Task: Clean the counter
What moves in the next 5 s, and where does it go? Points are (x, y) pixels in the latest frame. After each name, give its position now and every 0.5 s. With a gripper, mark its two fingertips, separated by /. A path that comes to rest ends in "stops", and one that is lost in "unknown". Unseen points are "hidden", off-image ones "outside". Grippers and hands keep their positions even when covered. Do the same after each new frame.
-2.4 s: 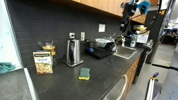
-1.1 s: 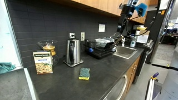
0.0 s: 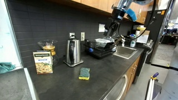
black two-finger robot gripper: (105, 36)/(110, 37) (101, 40)/(108, 41) (98, 43)/(105, 43) (96, 43)/(103, 44) (95, 43)/(103, 43) (95, 43)/(103, 44) (95, 44)/(103, 44) (92, 46)/(100, 46) (88, 51)/(95, 51) (86, 55)/(92, 54) (84, 56)/(90, 55)

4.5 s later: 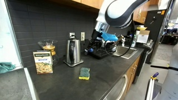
black two-finger robot gripper: (85, 55)/(92, 54) (84, 56)/(90, 55) (83, 58)/(88, 56) (86, 59)/(90, 56) (88, 61)/(91, 57) (86, 62)/(89, 58) (84, 64)/(88, 59) (83, 64)/(87, 60) (81, 64)/(88, 59) (80, 65)/(90, 61) (81, 69)/(92, 65)

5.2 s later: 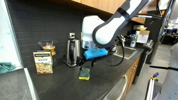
green and yellow sponge: (85, 74) (85, 74) (85, 74) (84, 74) (83, 73) (83, 73) (84, 72) (86, 70) (91, 67) (98, 66) (104, 64)
black two-finger robot gripper: (81, 70)/(92, 67) (78, 73)/(90, 70) (76, 75)/(88, 71) (76, 76)/(86, 73) (78, 74)/(85, 73) (80, 73)/(84, 73) (82, 72)/(85, 71) (84, 70)/(88, 70) (90, 67)/(93, 67) (96, 66)/(99, 65) (102, 64)/(105, 63)

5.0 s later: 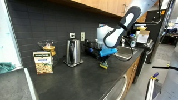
green and yellow sponge: (104, 64) (104, 65) (99, 67) (95, 71) (90, 75) (89, 75) (91, 74) (98, 70) (104, 66) (108, 63) (108, 64)
black two-finger robot gripper: (102, 64)/(105, 63) (102, 65)/(105, 64) (98, 68)/(100, 67) (93, 71)/(95, 70) (87, 75)/(90, 73) (87, 75)/(90, 74) (89, 74)/(92, 73) (96, 69)/(98, 68) (103, 65)/(105, 64) (107, 62)/(109, 61) (106, 63)/(108, 62)

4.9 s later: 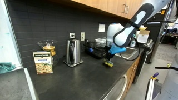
green and yellow sponge: (108, 63) (105, 66) (102, 70) (98, 76) (96, 78) (98, 77) (102, 74) (108, 70) (112, 67) (114, 64) (115, 62)
black two-finger robot gripper: (107, 62)/(109, 61) (103, 66)/(106, 65) (100, 70)/(102, 69) (95, 76)/(98, 74) (94, 79)/(96, 77) (96, 78)/(98, 76) (100, 74)/(102, 73) (106, 70)/(108, 68) (110, 66)/(112, 65) (113, 64)/(115, 63) (114, 61)/(116, 61)

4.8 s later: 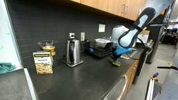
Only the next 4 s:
black two-finger robot gripper: (114, 62)/(116, 61) (113, 61)/(115, 60) (111, 60)/(114, 59) (107, 60)/(113, 59) (103, 58)/(110, 57) (103, 57)/(110, 56) (102, 56)/(110, 55) (102, 55)/(110, 55) (101, 54)/(109, 54)

